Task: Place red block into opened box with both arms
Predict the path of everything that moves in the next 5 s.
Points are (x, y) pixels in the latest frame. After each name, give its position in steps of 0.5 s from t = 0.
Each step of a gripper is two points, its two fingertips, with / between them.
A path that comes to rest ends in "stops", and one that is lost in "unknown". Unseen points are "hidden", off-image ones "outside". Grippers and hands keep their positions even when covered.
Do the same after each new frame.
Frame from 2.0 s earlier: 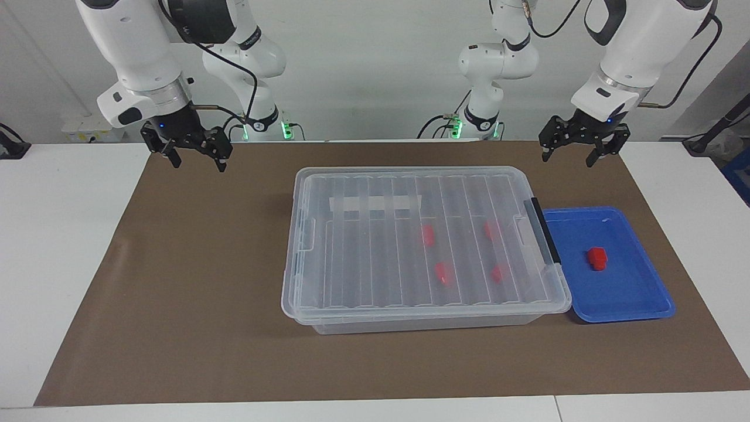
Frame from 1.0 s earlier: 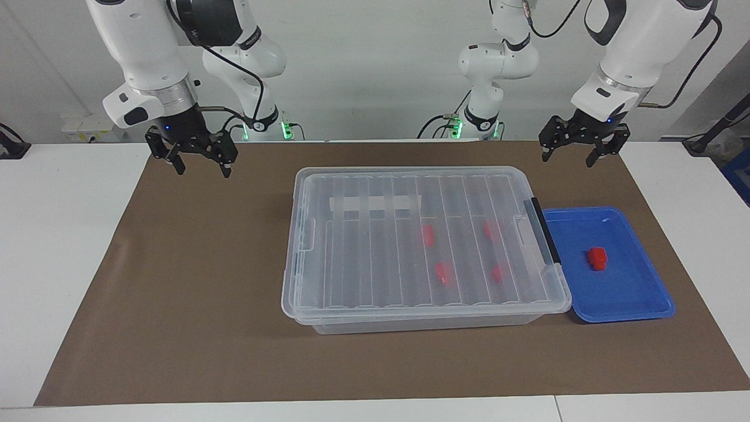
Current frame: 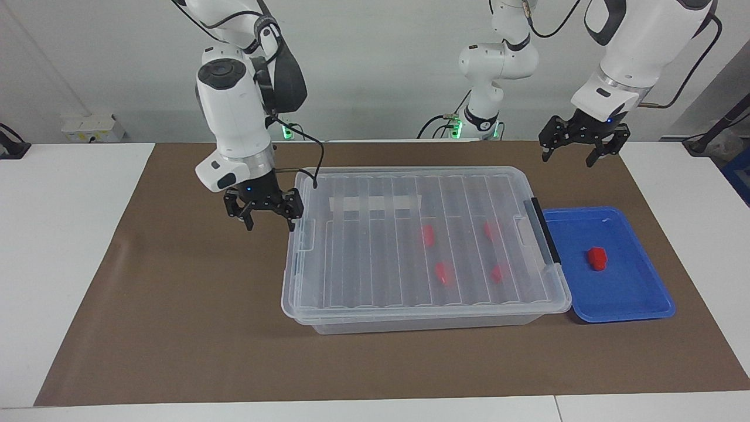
clear plastic box lid: (417, 237) (417, 237) (417, 237) (410, 237) (379, 237) (346, 238) (327, 238) (321, 238) stops
red block: (598, 258) (598, 258) (598, 258) (598, 258) (598, 258) (598, 258) (598, 258) (598, 258) (600, 259) (602, 255) (616, 221)
robot's left gripper: (548, 159)/(588, 163) (548, 159)/(588, 163) (548, 159)/(589, 163) (554, 159)/(595, 162) (582, 175)/(620, 175) (602, 224)/(636, 221) (590, 247)/(623, 247) (586, 258)/(619, 259) (592, 262)/(607, 263) (594, 258)/(606, 259) (611, 218)/(625, 218)
robot's right gripper: (252, 228)/(291, 229) (259, 232)/(297, 233) (259, 230)/(296, 232) (251, 232)/(289, 233) (220, 237)/(259, 235) (188, 242)/(228, 235) (170, 244)/(210, 234) (164, 244)/(205, 233) (161, 244)/(202, 233) (163, 241)/(205, 231) (198, 220)/(240, 218)

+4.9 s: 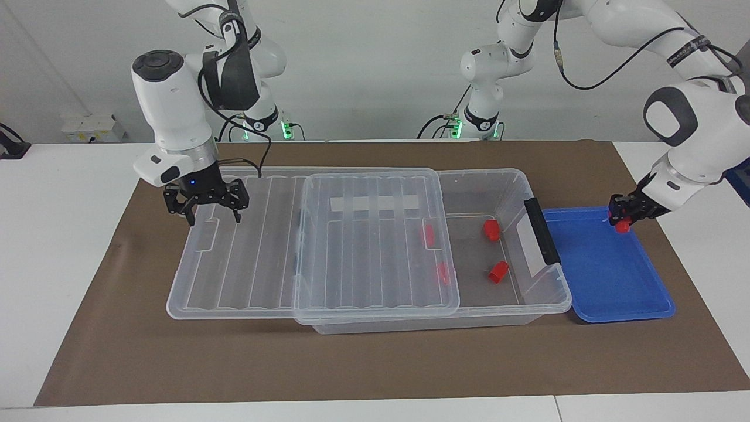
red block: (622, 223) (569, 212) (518, 214) (489, 224) (482, 235) (475, 247) stops
robot's left gripper: (614, 223)/(627, 223) (560, 212)/(572, 209) (501, 215)/(511, 209) (481, 228)/(491, 223) (473, 240)/(483, 236) (468, 253)/(478, 249) (468, 255)/(478, 252) (468, 256)/(481, 251) (470, 255)/(492, 246) (500, 222)/(532, 211) (570, 158)/(611, 154)
robot's right gripper: (194, 223)/(236, 220) (205, 191)/(246, 197) (188, 169)/(229, 177) (180, 163)/(221, 171) (180, 161)/(220, 169) (183, 153)/(223, 160) (182, 153)/(223, 158) (182, 154)/(223, 159) (182, 154)/(223, 159) (182, 154)/(223, 159) (174, 172)/(204, 176)

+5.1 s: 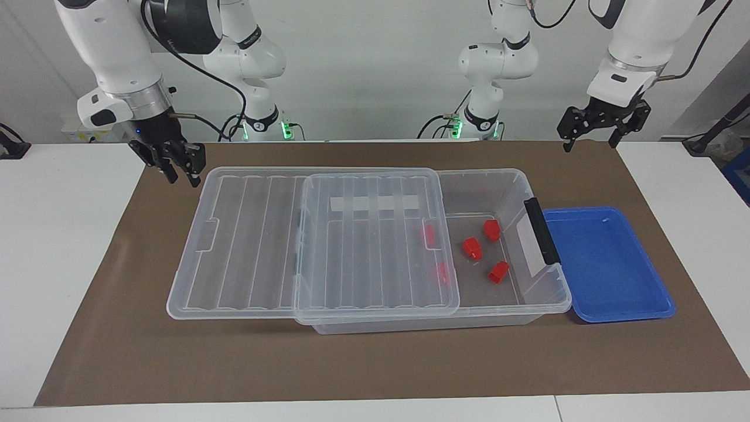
clear plastic box lid: (318, 238) (318, 238) (319, 238) (342, 238) (377, 238) (406, 237) (414, 237) stops
robot's left gripper: (570, 150)/(612, 145) (559, 146)/(601, 144) (554, 138)/(597, 140) (557, 143)/(600, 145) stops
robot's right gripper: (174, 179)/(197, 183) (166, 213)/(166, 213) (174, 242)/(174, 242) (209, 244)/(210, 244) (246, 241)/(246, 241) (275, 235)/(276, 235) (285, 232)/(286, 232) (279, 229)/(279, 229) (246, 200)/(258, 201) (195, 172)/(235, 177) (175, 161)/(216, 168)

